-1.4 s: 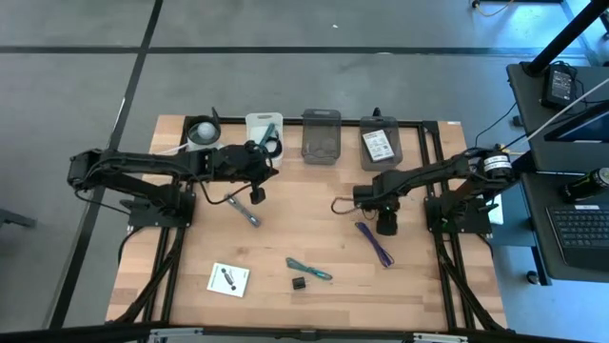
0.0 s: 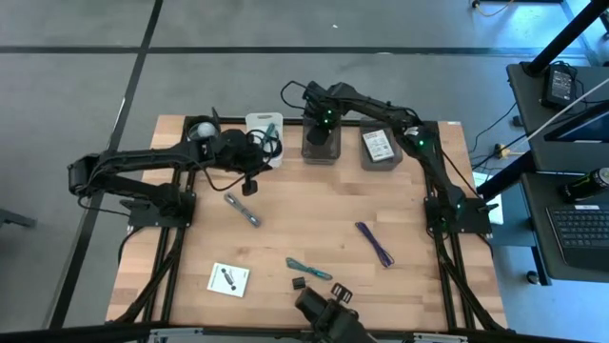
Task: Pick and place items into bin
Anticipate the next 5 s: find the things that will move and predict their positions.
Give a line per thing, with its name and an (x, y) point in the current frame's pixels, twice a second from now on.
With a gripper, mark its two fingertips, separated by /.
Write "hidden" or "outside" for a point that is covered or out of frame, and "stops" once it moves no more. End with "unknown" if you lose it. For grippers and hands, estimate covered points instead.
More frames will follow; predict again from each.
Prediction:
purple bundled cable: (375, 244) (375, 244) (375, 244) (375, 244) (375, 244) (375, 244) (375, 244) (375, 244) (366, 233) (350, 207) (331, 175)
robot's left gripper: (272, 169)/(272, 169) (271, 168)/(271, 168) (271, 167)/(271, 167) (279, 155)/(279, 157) (279, 135)/(282, 143) (278, 135)/(282, 143) (275, 140)/(278, 149) (274, 140)/(277, 148) (273, 139)/(276, 148) (276, 134)/(279, 143) (287, 128)/(290, 137)
robot's right gripper: (320, 137)/(324, 131) (318, 137)/(324, 130) (327, 126)/(331, 121) (353, 141)/(353, 141) (364, 182)/(364, 182) (376, 211)/(376, 211) (376, 239)/(380, 236) (377, 260)/(388, 251) (385, 264)/(386, 263) (351, 201)/(352, 200) (316, 147)/(316, 146)

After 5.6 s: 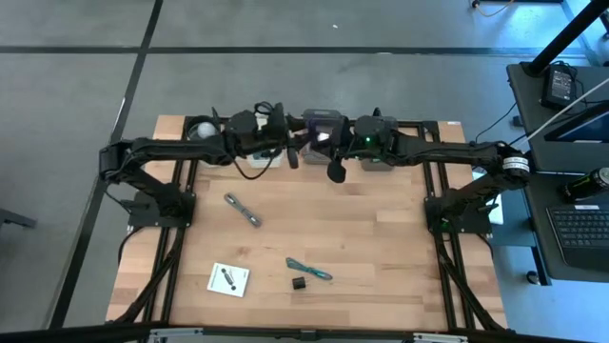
purple bundled cable: (309, 136) (291, 131) (273, 125) (258, 125) (259, 140) (263, 143) (264, 143) (265, 143) (265, 143) hidden (265, 143)
robot's left gripper: (317, 123)/(319, 132) (322, 128)/(322, 129) (313, 119)/(313, 120) (258, 106)/(258, 106) (264, 123)/(265, 123) (263, 131)/(267, 131) (259, 126)/(265, 126) (261, 116)/(266, 118) (274, 134)/(274, 134) (277, 149)/(277, 149) (283, 169)/(283, 169)
robot's right gripper: (312, 148)/(312, 147) (313, 150)/(314, 147) (316, 145)/(320, 135) (328, 151)/(336, 140) (329, 147)/(337, 137) (328, 149)/(337, 139) (328, 149)/(337, 139) (328, 149)/(337, 139) (324, 151)/(333, 143) (320, 169)/(329, 161) (317, 201)/(321, 188)

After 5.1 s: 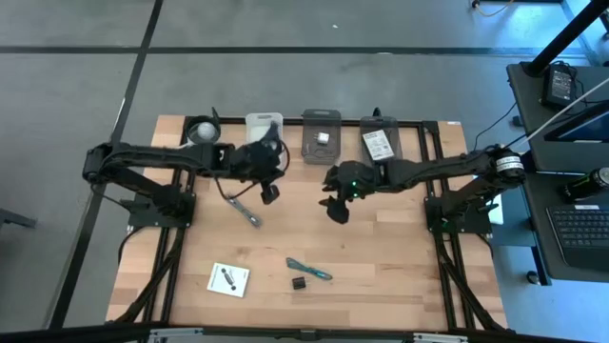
gray bundled cable: (243, 211) (243, 211) hidden hidden hidden hidden (253, 189) (256, 174) (258, 159) (261, 144) (262, 143)
robot's left gripper: (284, 173)/(284, 173) (271, 208)/(271, 208) (257, 229)/(257, 229) (243, 215)/(243, 221) (253, 213)/(250, 219) (247, 212)/(244, 218) (261, 189)/(261, 190) (262, 112)/(263, 113) (266, 128)/(268, 128) (263, 129)/(268, 130) (264, 121)/(269, 122)
robot's right gripper: (319, 204)/(323, 192) (341, 214)/(344, 204) (338, 214)/(341, 203) (333, 216)/(336, 205) (333, 224)/(336, 213) (332, 224)/(336, 214) (326, 218)/(330, 208) (322, 215)/(327, 205) stops

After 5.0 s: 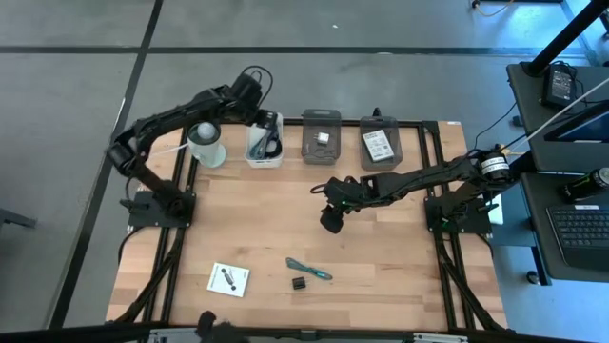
white product box: (228, 279) (228, 279) (228, 279) (228, 279) (232, 274) (240, 260) (249, 242) (256, 227) stops
robot's left gripper: (264, 121)/(269, 122) (274, 161)/(274, 161) (233, 221)/(233, 221) (229, 273)/(229, 273) (224, 279)/(224, 279) (245, 247)/(245, 247) (256, 221)/(256, 221) (246, 215)/(246, 215) (237, 235)/(237, 235) (241, 236)/(243, 235) (241, 233)/(246, 232)
robot's right gripper: (322, 212)/(328, 203) (321, 212)/(327, 203) (309, 215)/(313, 205) (306, 220)/(308, 210) (306, 222)/(308, 212) (304, 222)/(307, 212) (299, 219)/(303, 211) (283, 200)/(287, 192) (273, 220)/(276, 212) stops

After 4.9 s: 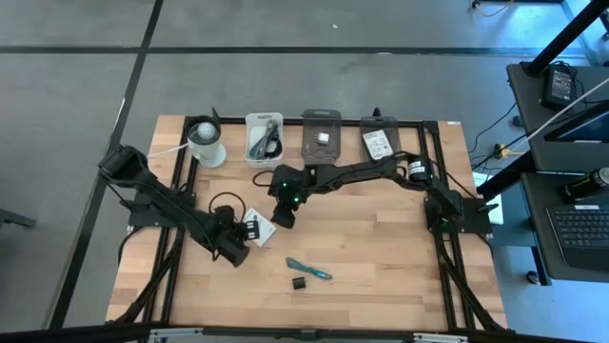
white product box: (256, 227) (258, 228) (257, 232) (255, 235) (256, 231) (259, 232) (264, 238) (279, 219) (311, 178) (353, 142) (380, 134)
robot's left gripper: (241, 233)/(246, 232) (243, 234)/(246, 233) (243, 235)/(244, 235) (244, 233)/(244, 233) (244, 231)/(244, 231) (245, 234)/(245, 234) (246, 231)/(246, 231) (248, 215)/(248, 215) (258, 190)/(258, 190) (271, 176)/(271, 176) (269, 170)/(269, 170)
robot's right gripper: (271, 222)/(274, 214) (272, 224)/(275, 217) (270, 234)/(274, 229) (267, 243)/(270, 238) (260, 233)/(264, 227) (257, 224)/(261, 220) (264, 231)/(265, 229) (276, 214)/(276, 213) (305, 174)/(306, 173) (356, 125)/(358, 124) (385, 128)/(387, 128)

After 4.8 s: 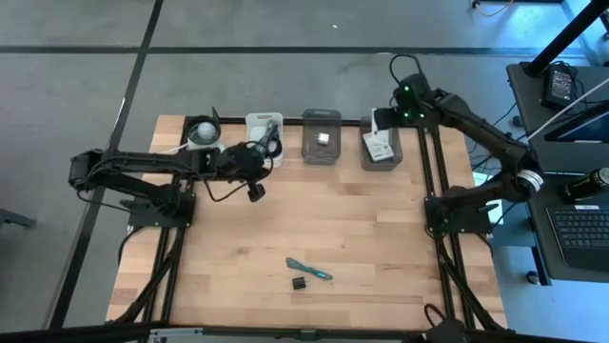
white product box: (381, 128) (379, 143) (381, 147) stops
teal bundled cable: (308, 269) (308, 269) (308, 269) (308, 269) (308, 269) (308, 269) (308, 269) (308, 269) (308, 269) (303, 233) (297, 188)
robot's left gripper: (270, 172)/(270, 172) (269, 170)/(269, 170) (269, 172)/(270, 172) (270, 173)/(270, 173) (273, 172)/(273, 172) (284, 182)/(284, 182) (289, 219)/(289, 219) (295, 238)/(292, 245) (299, 259)/(295, 269) (295, 262)/(294, 264) (302, 219)/(302, 219)
robot's right gripper: (383, 120)/(385, 119) (379, 140)/(381, 140) (381, 133)/(388, 132) (383, 131)/(392, 129) (377, 152)/(380, 149) (368, 204)/(368, 203) (367, 220)/(367, 220) stops

